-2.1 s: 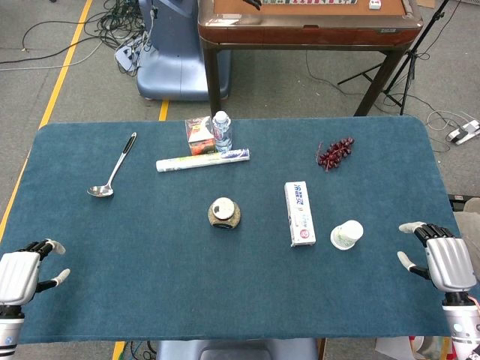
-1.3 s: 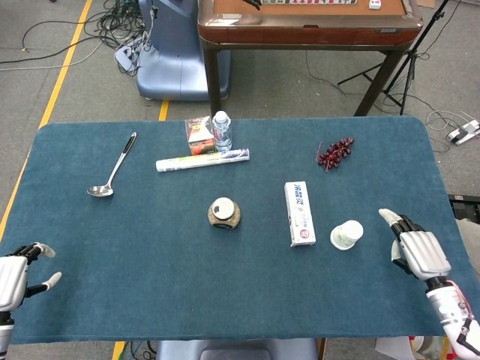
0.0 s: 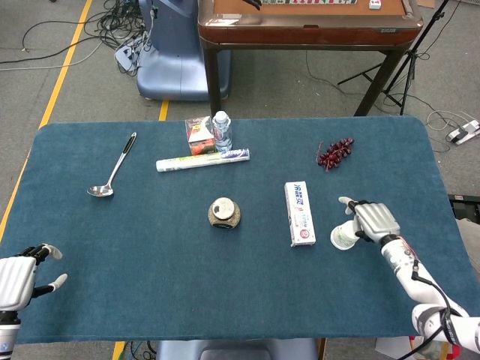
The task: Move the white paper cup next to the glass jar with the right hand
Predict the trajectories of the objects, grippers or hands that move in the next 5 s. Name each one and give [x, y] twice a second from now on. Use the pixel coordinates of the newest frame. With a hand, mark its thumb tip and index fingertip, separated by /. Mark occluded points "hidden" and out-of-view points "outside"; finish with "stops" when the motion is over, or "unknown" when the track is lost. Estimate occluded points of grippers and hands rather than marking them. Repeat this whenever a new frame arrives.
white paper cup: [347, 235] [347, 235] [345, 236] [347, 246] [345, 252] [343, 257] [340, 262] [335, 266] stops
right robot hand: [355, 218]/[339, 199] [352, 224]/[340, 205] [349, 227]/[335, 210] [350, 236]/[335, 219] [347, 243]/[330, 226] [343, 249]/[324, 232] [337, 255]/[317, 239] [329, 261]/[307, 243] [330, 265]/[308, 240] [341, 271]/[322, 234] [370, 280]/[352, 236]

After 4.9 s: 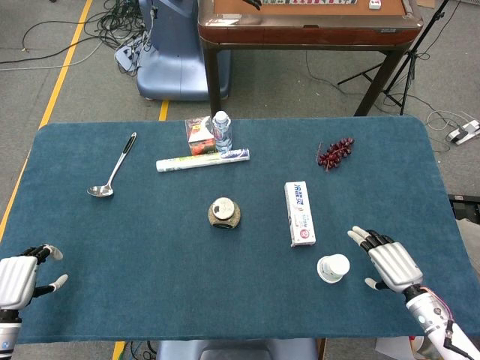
white paper cup: [333, 268] [333, 268] [332, 269] [323, 269] [306, 271] [288, 273] [278, 275] stops
right robot hand: [366, 280]/[348, 232] [385, 282]/[366, 252] [371, 289]/[353, 263] [355, 291]/[339, 266] [339, 291]/[321, 267] [323, 292]/[301, 268] [313, 291]/[291, 266] [319, 286]/[297, 251] [305, 287]/[276, 250] [289, 288]/[257, 256] [277, 283]/[247, 255]

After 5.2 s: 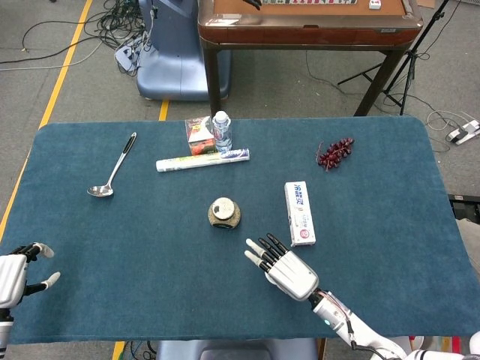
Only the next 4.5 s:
white paper cup: [278, 272] [277, 263] [275, 256] [274, 253] [271, 247] [267, 241] [261, 233] [260, 223] [260, 219] [260, 219]
right robot hand: [273, 279]/[245, 252] [273, 270]/[247, 243] [269, 261]/[244, 235] [274, 261]/[250, 234] [271, 255]/[248, 228] [266, 247]/[244, 219] [261, 238]/[240, 208] [258, 229]/[240, 196] [266, 232]/[247, 196] [327, 244]/[310, 199]

